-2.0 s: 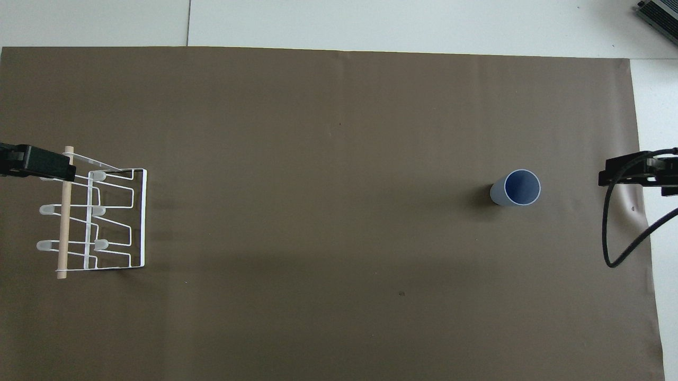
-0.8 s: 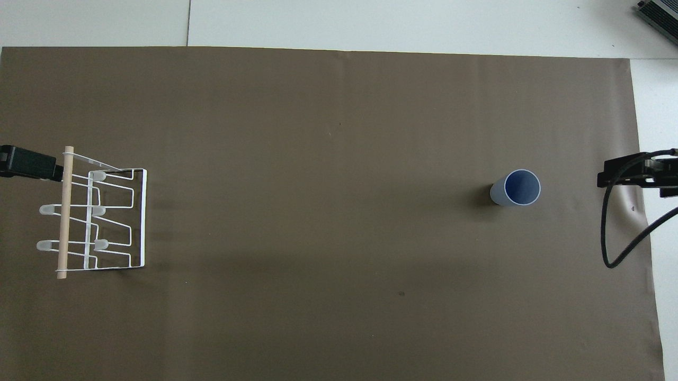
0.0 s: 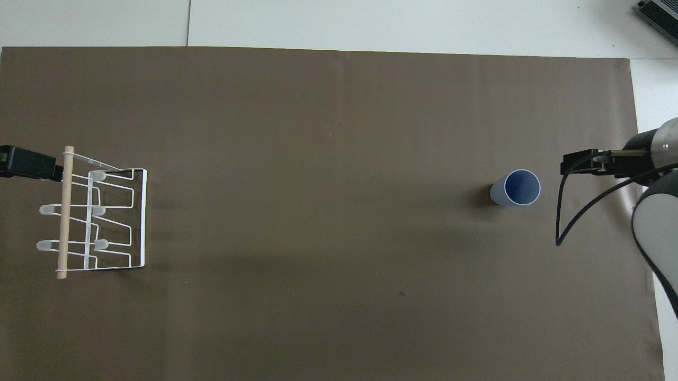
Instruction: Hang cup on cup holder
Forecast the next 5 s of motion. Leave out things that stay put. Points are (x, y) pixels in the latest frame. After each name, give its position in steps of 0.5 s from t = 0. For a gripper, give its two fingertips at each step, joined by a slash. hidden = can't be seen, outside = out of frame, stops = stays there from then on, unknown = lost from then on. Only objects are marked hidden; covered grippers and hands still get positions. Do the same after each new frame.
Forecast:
light blue cup: (516, 188) (516, 188) (516, 188) (516, 188) (513, 181) (508, 162) (484, 150) (447, 152) (418, 154) (380, 160) (340, 166)
robot's left gripper: (54, 173)/outside (54, 173)/outside (52, 173)/outside (50, 173)/outside (50, 173)/outside (50, 173)/outside (50, 173)/outside (45, 172)/outside (62, 176)/(10, 153) (92, 175)/(56, 136) (132, 190)/(105, 143)
robot's right gripper: (615, 172)/(564, 168) (572, 157)/(529, 162) (555, 167)/(518, 176) (545, 174)/(517, 180) (524, 175)/(523, 175) (535, 153)/(533, 154) (513, 141)/(511, 141) (457, 151)/(456, 151) (429, 161)/(429, 160) (387, 170)/(388, 169) (358, 172)/(358, 171)

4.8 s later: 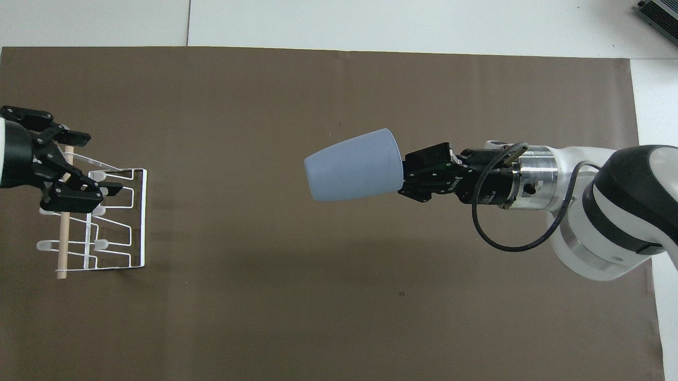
light blue cup: (355, 166) (308, 167) (290, 172) (288, 174) (288, 178) (290, 182) (291, 183) (293, 185) (309, 187) (319, 186) (322, 185)
robot's left gripper: (114, 186)/(84, 141) (171, 200)/(148, 148) (222, 203)/(198, 148) (257, 219)/(234, 162) (270, 228)/(249, 168) (278, 230)/(256, 170) (294, 225)/(268, 164) (305, 221)/(275, 161) (311, 227)/(282, 168) (314, 232)/(285, 174) (315, 230)/(285, 173)
robot's right gripper: (368, 175)/(368, 173) (327, 177)/(327, 175) (312, 181)/(312, 180) (310, 184)/(309, 182) (310, 186)/(310, 184) (311, 190)/(311, 188) (311, 191)/(311, 190) (311, 192)/(311, 191) (320, 197)/(320, 195) (336, 192)/(336, 190) (336, 191)/(336, 190)

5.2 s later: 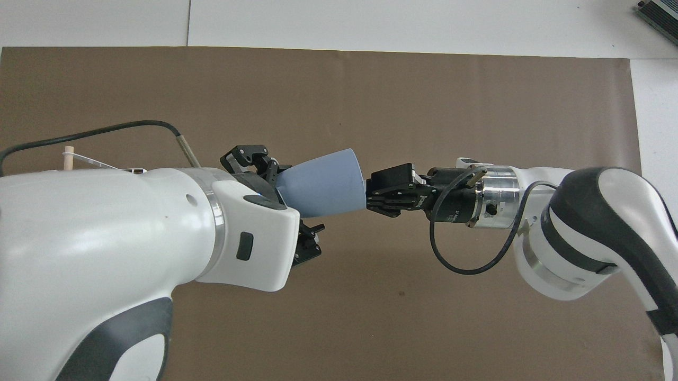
light blue cup: (322, 184) (322, 185) (337, 188) (337, 188) (317, 190) (271, 185) (174, 162) (136, 163) hidden hidden (74, 169)
robot's left gripper: (315, 226)/(286, 173) (311, 217)/(287, 174) (322, 225)/(299, 183) (322, 225)/(299, 184) (313, 228)/(291, 187) (259, 219)/(237, 181) (157, 191)/(136, 154) (106, 183)/(95, 146) (68, 168)/(69, 130) (67, 173)/(73, 137) (46, 176)/(52, 140)
robot's right gripper: (336, 191)/(337, 190) (337, 191)/(337, 190) (337, 195)/(338, 183) (366, 200)/(361, 181) (415, 187)/(394, 180) (485, 177)/(448, 186) (562, 151)/(515, 164) (645, 161)/(586, 167) (655, 183)/(595, 178) (657, 189)/(598, 183) (655, 191)/(596, 185)

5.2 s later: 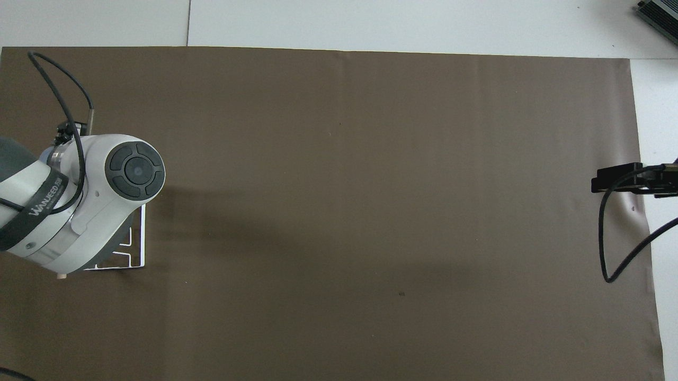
light blue cup: (74, 169) (87, 179) (90, 181) hidden (117, 187) stops
robot's left gripper: (48, 180)/(53, 145) (63, 191)/(67, 156) (66, 194)/(70, 154) (67, 196)/(72, 149) (74, 200)/(63, 151) (106, 198)/(66, 156) (137, 197)/(83, 173) (130, 193)/(73, 177) (115, 190)/(57, 177) (89, 185)/(31, 177) (77, 179)/(15, 171)

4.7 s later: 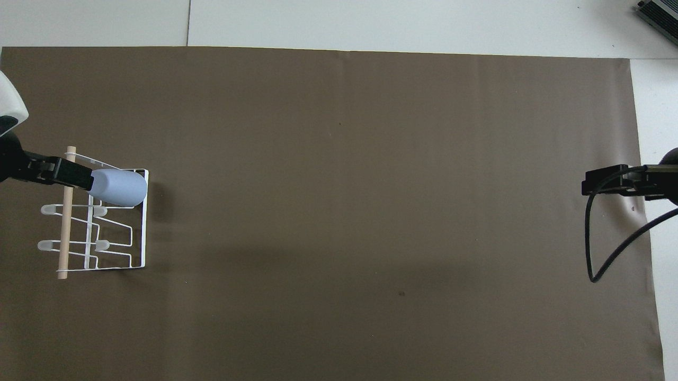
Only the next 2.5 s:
robot's left gripper: (86, 182)/(27, 174) (71, 177)/(9, 169) (65, 179)/(3, 171) (57, 179)/outside (58, 191)/outside (55, 188)/outside

